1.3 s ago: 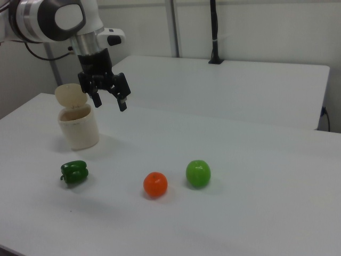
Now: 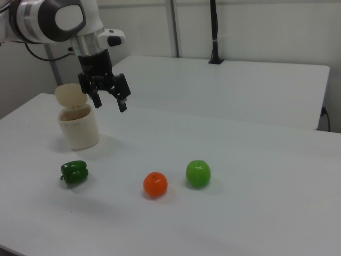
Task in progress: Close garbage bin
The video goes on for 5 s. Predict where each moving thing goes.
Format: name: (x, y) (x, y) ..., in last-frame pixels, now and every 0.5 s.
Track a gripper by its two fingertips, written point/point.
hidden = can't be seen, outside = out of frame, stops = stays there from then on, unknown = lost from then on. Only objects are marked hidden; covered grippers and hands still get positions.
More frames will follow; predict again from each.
gripper: (124, 110)/(101, 107) (123, 110)/(101, 107) (119, 113)/(109, 112) (114, 113)/(114, 113) (122, 104)/(121, 104) (103, 83)/(103, 83) (81, 74)/(81, 74) (69, 75)/(69, 75) (65, 78)/(65, 78) (68, 84)/(68, 84) (72, 92)/(72, 92)

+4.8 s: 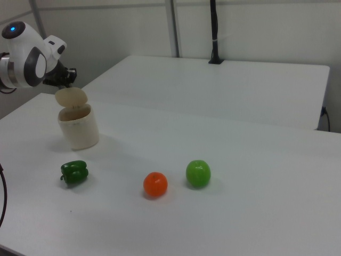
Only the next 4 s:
cream garbage bin lid: (71, 98) (73, 103) (74, 110) (74, 111) stops
gripper: (71, 87)/(71, 87) (74, 100)/(74, 100) (75, 110)/(75, 110) (76, 115)/(76, 115) (76, 115)/(76, 115) (76, 115)/(75, 115) (79, 106)/(79, 106) (100, 112)/(99, 112) (112, 113)/(112, 112)

